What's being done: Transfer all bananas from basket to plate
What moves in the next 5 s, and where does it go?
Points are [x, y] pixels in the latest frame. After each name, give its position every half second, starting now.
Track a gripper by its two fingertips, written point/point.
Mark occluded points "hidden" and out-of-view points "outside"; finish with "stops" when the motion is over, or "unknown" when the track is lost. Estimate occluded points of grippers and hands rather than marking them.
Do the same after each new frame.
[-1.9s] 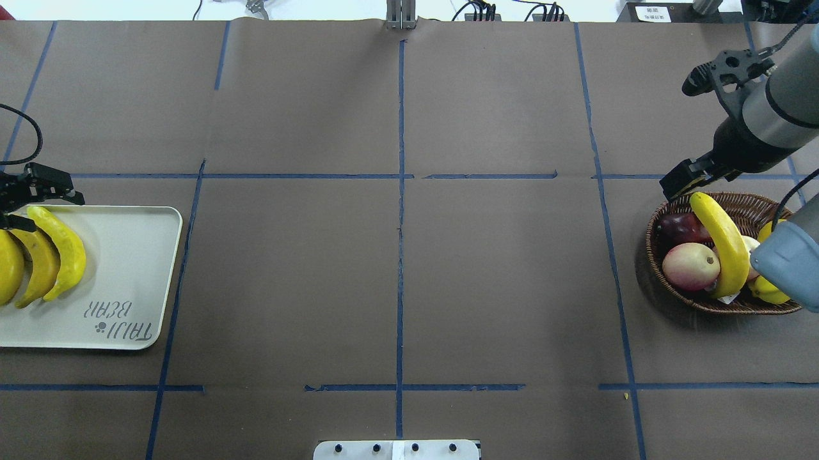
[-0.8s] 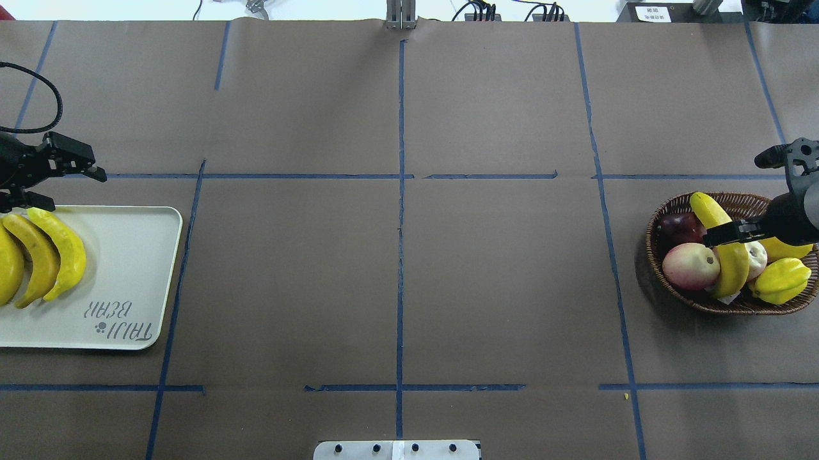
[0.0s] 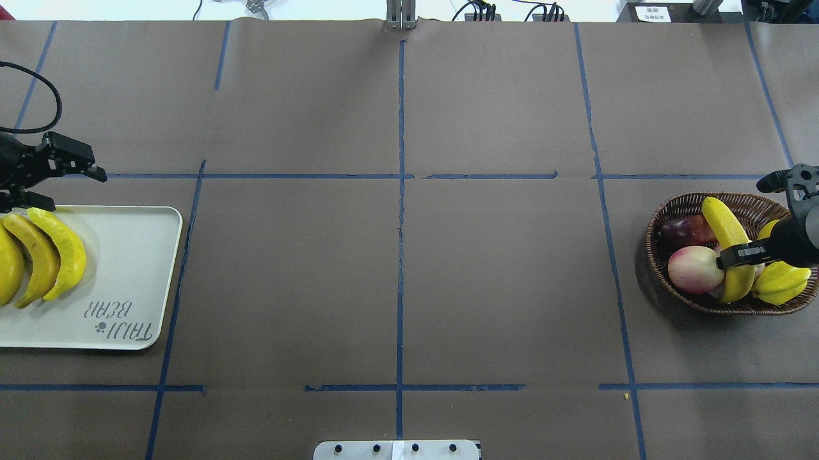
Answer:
yellow banana: [733, 248] [730, 246] [690, 202] [620, 182] [541, 174] [433, 198] [405, 218] [392, 233] [391, 234] [390, 234] [371, 235]
robot's left gripper: [53, 205]/[102, 178] [54, 205]/[103, 179] [78, 208]/[126, 184] [154, 191]/[200, 162] [245, 193]/[291, 163] [308, 189]/[349, 150] [355, 192]/[390, 148] [367, 205]/[402, 164] [385, 198]/[402, 179] [385, 197]/[397, 182] [368, 199]/[380, 184]
robot's right gripper: [720, 264]/[746, 260] [722, 253]/[739, 251] [689, 217]/[705, 214] [586, 191]/[601, 186] [488, 192]/[503, 186] [425, 217]/[441, 212] [392, 242]/[409, 238] [381, 247]/[398, 242] [380, 247]/[397, 242] [374, 242]/[400, 237] [386, 219]/[432, 214]

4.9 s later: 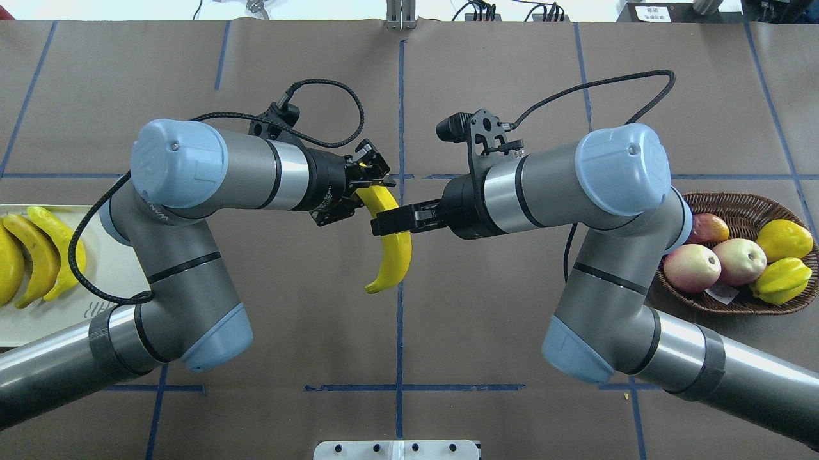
yellow banana: [389, 235] [303, 236] [146, 244] [107, 249] [90, 258] stops
robot's left gripper: [377, 197]/[390, 183] [303, 204]/[315, 191] [158, 212]/[171, 201] [91, 224]/[105, 214] [72, 226]/[94, 214] [7, 204]/[51, 183] outside outside outside outside outside
robot's right gripper: [376, 228]/[422, 221] [436, 190]/[485, 193] [501, 176]/[550, 175] [524, 172]/[572, 168] [524, 171]/[573, 167] [532, 169]/[581, 165] [583, 161]/[632, 149] [660, 143]/[709, 124] [790, 156]/outside outside outside

